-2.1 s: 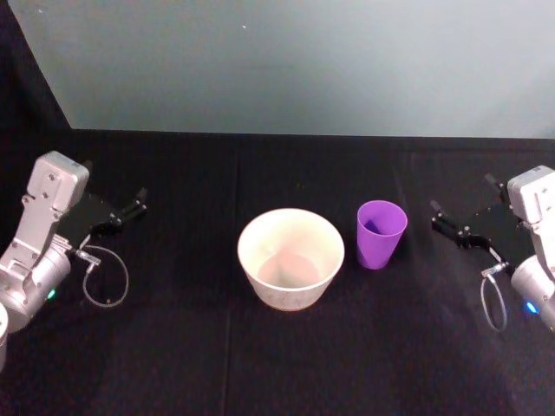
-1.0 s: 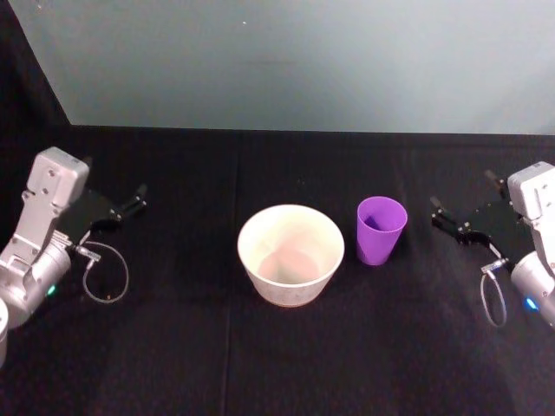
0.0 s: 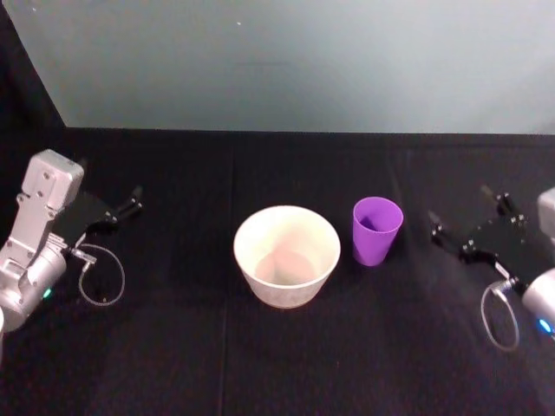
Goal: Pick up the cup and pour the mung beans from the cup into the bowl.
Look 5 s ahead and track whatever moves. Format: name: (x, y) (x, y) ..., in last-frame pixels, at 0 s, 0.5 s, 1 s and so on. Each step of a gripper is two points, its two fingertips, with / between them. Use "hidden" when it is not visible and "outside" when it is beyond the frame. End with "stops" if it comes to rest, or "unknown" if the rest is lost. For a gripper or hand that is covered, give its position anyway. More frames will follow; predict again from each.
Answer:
purple plastic cup: (378, 231) (378, 231) (378, 231) (378, 231) (378, 231) (378, 231) (376, 230) (385, 213) (410, 174) (430, 150) (430, 152)
robot's right gripper: (432, 216)/(482, 189) (417, 247)/(459, 217) (384, 251)/(423, 219) (368, 247)/(404, 216) (356, 240)/(393, 211) (353, 236)/(390, 207) (356, 233)/(386, 210) (362, 226)/(389, 205) (396, 173)/(426, 154) (408, 146)/(439, 125) (408, 146)/(439, 125)

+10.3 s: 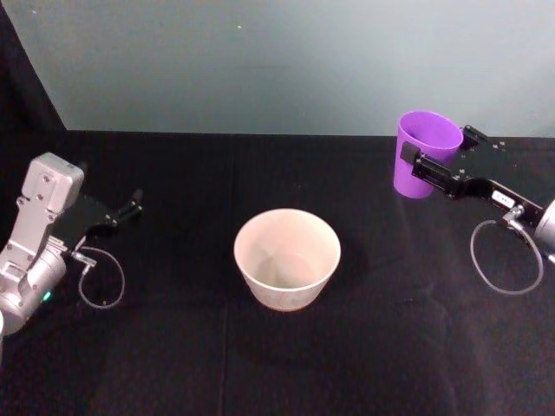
purple plastic cup: (426, 152) (426, 151) (426, 148) (426, 148) (430, 148) (430, 151) (430, 153) (428, 150) (424, 145) (416, 144) (395, 160)
robot's right gripper: (408, 146)/(439, 125) (408, 146)/(439, 125) (408, 146)/(439, 125) (408, 146)/(439, 125) (408, 146)/(439, 125) (408, 146)/(439, 125) (408, 146)/(439, 125) (408, 146)/(439, 125) (408, 146)/(439, 125) (400, 128)/(431, 107) (360, 165)/(389, 134)

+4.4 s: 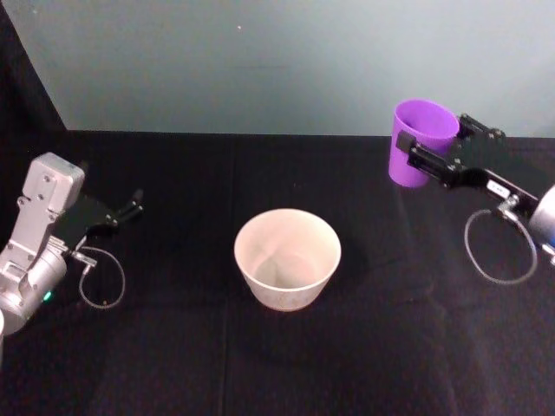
purple plastic cup: (421, 140) (400, 157) (379, 173) (361, 188) (350, 199) (344, 202) (342, 201) (341, 201) (339, 202) (341, 196) (346, 182)
green mung beans: hidden hidden hidden (370, 192) (355, 204) (341, 213) (330, 221) (315, 237) (299, 253) (289, 263) (288, 264)
robot's right gripper: (403, 134)/(434, 113) (361, 148)/(391, 121) (353, 200)/(374, 158) (350, 212)/(361, 168) (341, 222)/(343, 180) (332, 227)/(329, 187) (330, 228)/(322, 191) (329, 230)/(318, 196) (331, 233)/(316, 202) (331, 226)/(314, 198) (334, 213)/(315, 190)

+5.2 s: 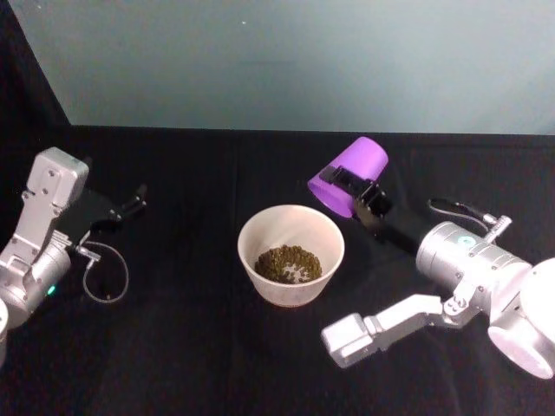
purple plastic cup: (349, 177) (379, 156) (394, 150) (393, 150) (393, 173) (393, 211) (388, 234) (381, 246) (378, 248) (380, 251) (381, 253)
robot's right gripper: (336, 207)/(319, 182) (360, 178)/(381, 136) (371, 148)/(404, 121) (370, 147)/(400, 124) (374, 150)/(405, 126) (379, 208)/(404, 182) (372, 244)/(395, 216) (365, 254)/(387, 226) (363, 254)/(385, 227) (361, 258)/(388, 223) (360, 260)/(390, 222)

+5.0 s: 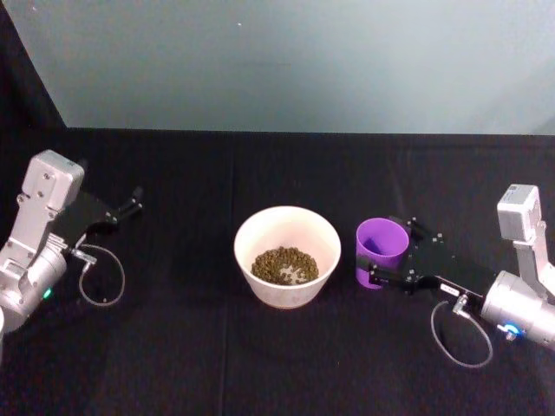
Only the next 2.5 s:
robot's right gripper: (360, 260)/(390, 222) (378, 224)/(415, 190) (430, 178)/(484, 152) (470, 181)/(533, 162) (457, 192)/(518, 168) (459, 190)/(520, 167)

